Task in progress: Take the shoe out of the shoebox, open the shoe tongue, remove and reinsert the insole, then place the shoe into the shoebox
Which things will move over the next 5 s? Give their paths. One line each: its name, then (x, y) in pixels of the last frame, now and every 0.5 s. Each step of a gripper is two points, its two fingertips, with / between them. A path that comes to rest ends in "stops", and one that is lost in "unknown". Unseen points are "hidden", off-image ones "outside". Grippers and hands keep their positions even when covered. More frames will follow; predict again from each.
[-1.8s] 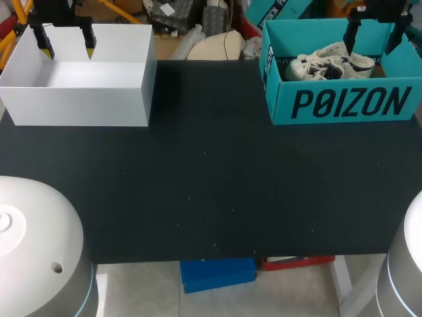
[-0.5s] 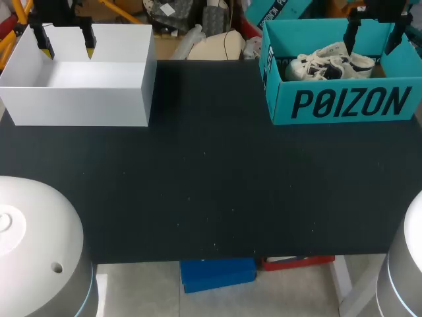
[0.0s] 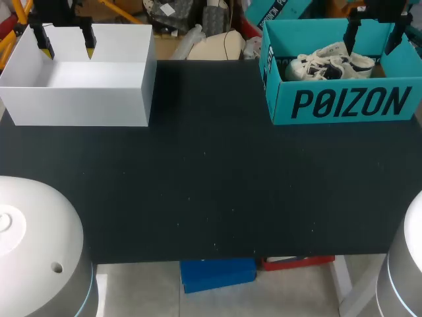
robot's right gripper: (350, 54)/(383, 54) (350, 54)/(383, 54) (351, 54)/(382, 54) (355, 54)/(378, 54) (349, 54)/(382, 53) (349, 62)/(375, 48) (356, 65)/(369, 42) (366, 59)/(363, 37) (362, 61)/(362, 47) (358, 68)/(359, 54) (357, 68)/(357, 56)

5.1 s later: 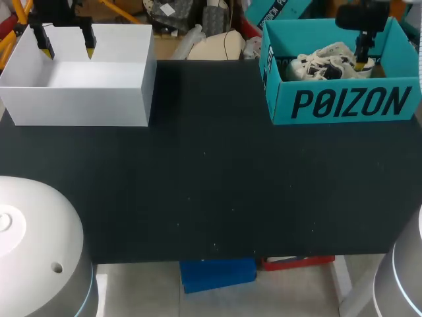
black and white canvas sneaker: (336, 83) (336, 83) (336, 83) (336, 83) (337, 81) (339, 79) (347, 60) (347, 36) (283, 69) (227, 105) (201, 135)
robot's right gripper: (357, 69)/(357, 58) (352, 69)/(351, 60) (344, 74)/(344, 67) (340, 84)/(339, 77) (339, 87)/(338, 83) (343, 76)/(342, 76) (355, 49)/(355, 49) (347, 23)/(347, 23) (287, 38)/(287, 37) (232, 93)/(232, 93) (203, 133)/(203, 133)

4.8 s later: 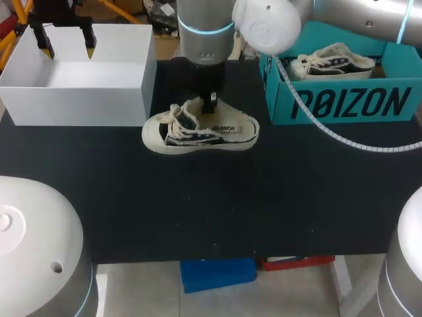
black and white canvas sneaker: (200, 130) (202, 141) (204, 153) (206, 164) stops
robot's right gripper: (207, 116)/(207, 116) (201, 144)/(201, 144) (207, 153)/(207, 152) (210, 152)/(211, 147) (203, 143)/(205, 119) (218, 140)/(218, 115) (221, 142)/(221, 116) (222, 142)/(221, 116) (224, 141)/(224, 115) (236, 147)/(237, 119) (242, 160)/(243, 132)

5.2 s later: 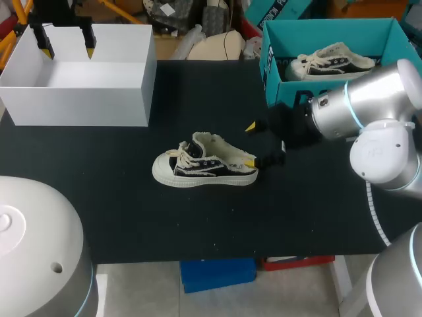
robot's left gripper: (54, 56)/(88, 57) (54, 56)/(88, 57) (54, 56)/(88, 57) (54, 56)/(88, 57) (54, 56)/(88, 57) (54, 56)/(88, 57) (54, 56)/(88, 57) (58, 54)/(93, 53) (92, 80)/(128, 83) (92, 90)/(129, 93) (102, 101)/(140, 104)
robot's right gripper: (245, 165)/(246, 137) (250, 172)/(253, 145) (251, 174)/(253, 148) (247, 175)/(250, 150) (242, 178)/(244, 153) (237, 183)/(239, 158) stops

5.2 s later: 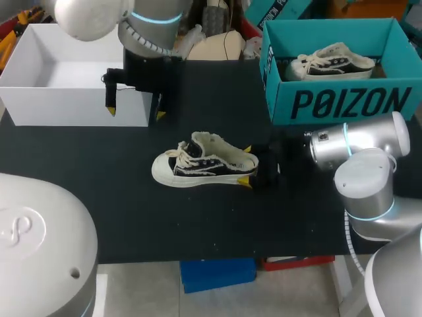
robot's left gripper: (117, 114)/(154, 118) (141, 129)/(178, 137) (166, 135)/(202, 139) (171, 141)/(205, 143) (175, 142)/(203, 146) (189, 143)/(193, 143) (184, 140)/(185, 140) (162, 142)/(171, 144) (132, 139)/(165, 142) (126, 142)/(160, 144) (140, 126)/(166, 134)

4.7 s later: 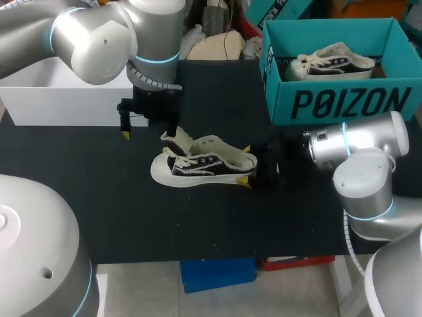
robot's left gripper: (130, 136)/(164, 140) (151, 123)/(166, 130) (169, 124)/(169, 125) (177, 122)/(177, 122) (188, 117)/(188, 117) (192, 123)/(192, 123) (192, 130)/(192, 130) (197, 131)/(197, 131) (202, 130)/(202, 130) (207, 140)/(207, 140) (209, 147)/(209, 147)

